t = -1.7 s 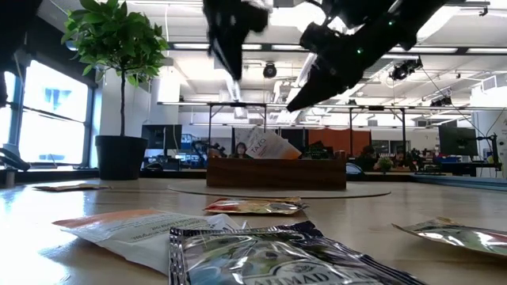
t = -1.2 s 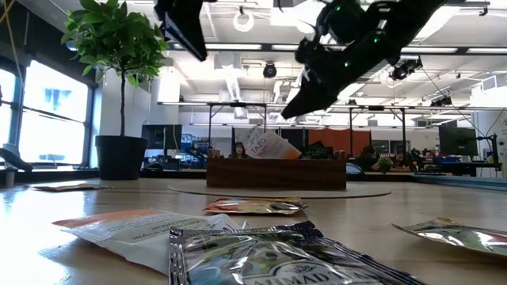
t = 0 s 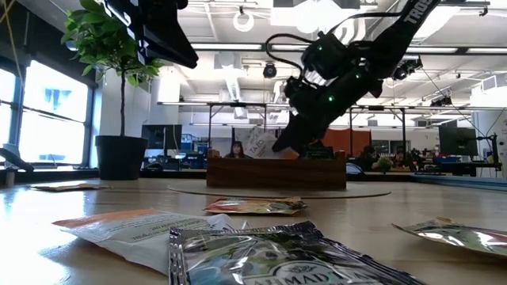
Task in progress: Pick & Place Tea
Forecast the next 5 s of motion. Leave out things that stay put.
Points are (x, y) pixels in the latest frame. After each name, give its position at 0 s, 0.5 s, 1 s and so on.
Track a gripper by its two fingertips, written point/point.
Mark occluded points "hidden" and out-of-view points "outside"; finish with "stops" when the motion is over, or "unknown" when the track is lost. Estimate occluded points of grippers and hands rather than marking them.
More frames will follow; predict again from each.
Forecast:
robot's right gripper: (274, 148)/(277, 149) (271, 142)/(271, 142) (270, 128)/(271, 128) (270, 128)/(271, 128) (270, 129)/(273, 130) (275, 135)/(277, 135) (270, 126)/(273, 126) (266, 128)/(268, 128) (268, 126)/(268, 126) (267, 120)/(267, 120) (266, 122)/(268, 122)

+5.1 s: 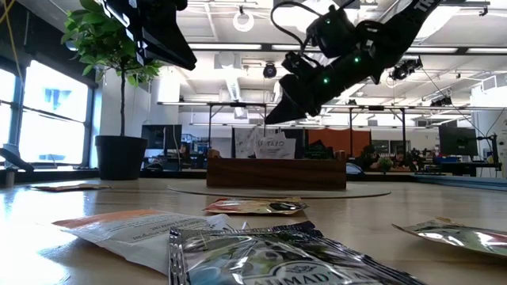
white and orange Tazo tea packet: hidden hidden hidden hidden hidden hidden (420, 197) (424, 198) (424, 198) (414, 197) (405, 197)
robot's left gripper: (195, 67)/(197, 62) (196, 66)/(197, 61) (198, 64)/(199, 60) (204, 58)/(205, 53) stops
robot's right gripper: (265, 121)/(267, 121) (289, 68)/(289, 70) (403, 74)/(389, 82) outside outside outside/(484, 195) (441, 190)/(416, 178) (426, 125)/(418, 126) (448, 171)/(448, 169) (446, 199)/(450, 201) (435, 203)/(437, 208)

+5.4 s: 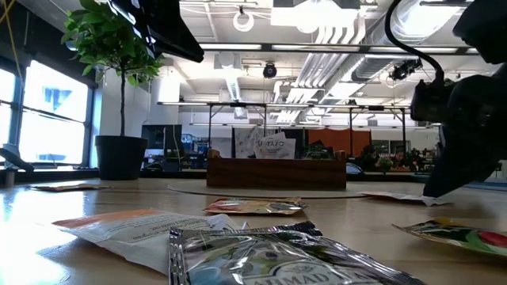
white and orange Tazo tea packet: (406, 197) (406, 196) (404, 196) (402, 197) (393, 197) (381, 195) (378, 195) (378, 195) (374, 194) (363, 193) (360, 193)
robot's left gripper: (204, 59)/(204, 54) (204, 58)/(204, 54) (204, 58)/(205, 53) (209, 59)/(211, 55) (241, 77)/(244, 73) (293, 114)/(297, 106) (346, 153)/(353, 145) (344, 159)/(351, 152) (349, 182)/(357, 175) (351, 184)/(359, 177) (357, 164)/(365, 158)
robot's right gripper: (430, 203)/(430, 205) (415, 199)/(415, 199) (407, 172)/(407, 172) (408, 137)/(400, 139) (437, 212)/(418, 202) (413, 201)/(397, 188) (412, 201)/(397, 187) (411, 200)/(396, 187) (404, 196)/(390, 182) (396, 197)/(382, 184) (398, 199)/(384, 186)

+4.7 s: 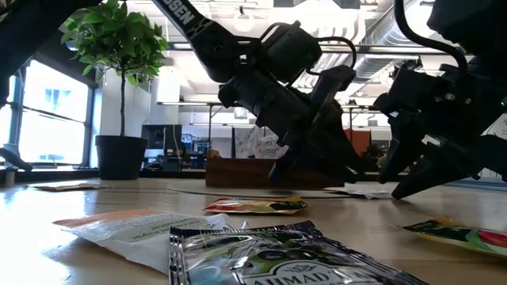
white and orange Tazo tea packet: (273, 158) (276, 159) (278, 160) (280, 161) (283, 161) (284, 161) (286, 161) stops
white and orange Tazo tea packet: (359, 192) (360, 193) (362, 193) (365, 193) (374, 193) (375, 194) (380, 171) (357, 144) (322, 127) (303, 129) (293, 144)
wooden tea box: (275, 173) (279, 173) (283, 173) (287, 173) (289, 173) stops
thin round mat: (277, 190) (281, 190) (285, 191) (288, 191) (291, 192) stops
robot's left gripper: (356, 178)/(364, 170) (339, 173)/(347, 169) (334, 180)/(342, 177) (352, 193)/(360, 188) (354, 193)/(363, 188) (355, 194)/(363, 188) (355, 176)/(362, 168) (311, 94)/(316, 86) (257, 64)/(261, 58) (253, 62)/(256, 57) (254, 61)/(257, 56)
robot's right gripper: (396, 198)/(382, 184) (398, 199)/(385, 186) (397, 198)/(384, 185) (397, 198)/(383, 185) (407, 204)/(390, 191) (411, 201)/(409, 200) (419, 183)/(418, 182) (386, 123)/(385, 123) (333, 123)/(333, 123) (323, 136)/(323, 136) (311, 146)/(308, 143)

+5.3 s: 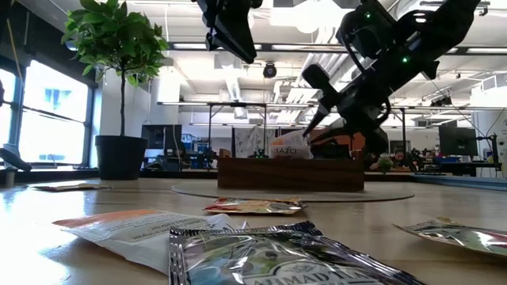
robot's right gripper: (309, 142)/(304, 136) (312, 103)/(310, 97) (298, 125)/(299, 124) (294, 133)/(296, 133) (294, 128)/(294, 128) (299, 112)/(299, 112) (298, 136)/(298, 136) (298, 136)/(296, 134) (312, 133)/(310, 131) (304, 127)/(301, 126) (304, 141)/(301, 140)

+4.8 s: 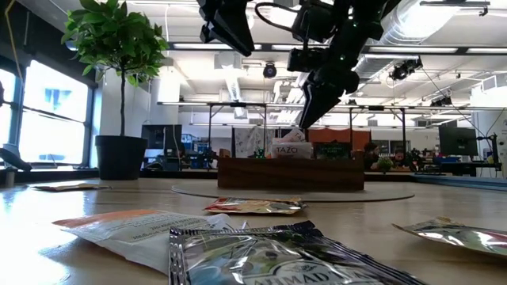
white and orange Tazo tea packet: (291, 146) (291, 146) (292, 144) (294, 142) (291, 140) (291, 141) (292, 148) (293, 152) (293, 152) (292, 152) (290, 156)
robot's left gripper: (249, 55)/(252, 51) (249, 55)/(252, 51) (249, 56)/(252, 53) (250, 56)/(254, 52) (250, 56)/(254, 52) (250, 56)/(253, 53) (250, 56)/(253, 53) (236, 51)/(239, 49) (184, 50)/(186, 47) stops
robot's right gripper: (304, 129)/(302, 128) (302, 149)/(300, 147) (302, 143)/(302, 142) (308, 137)/(308, 137) (303, 132)/(303, 132) (306, 140)/(306, 140) (306, 141)/(302, 138) (304, 106)/(302, 104) (295, 117)/(294, 117) (287, 150)/(287, 150) (281, 141)/(281, 141)

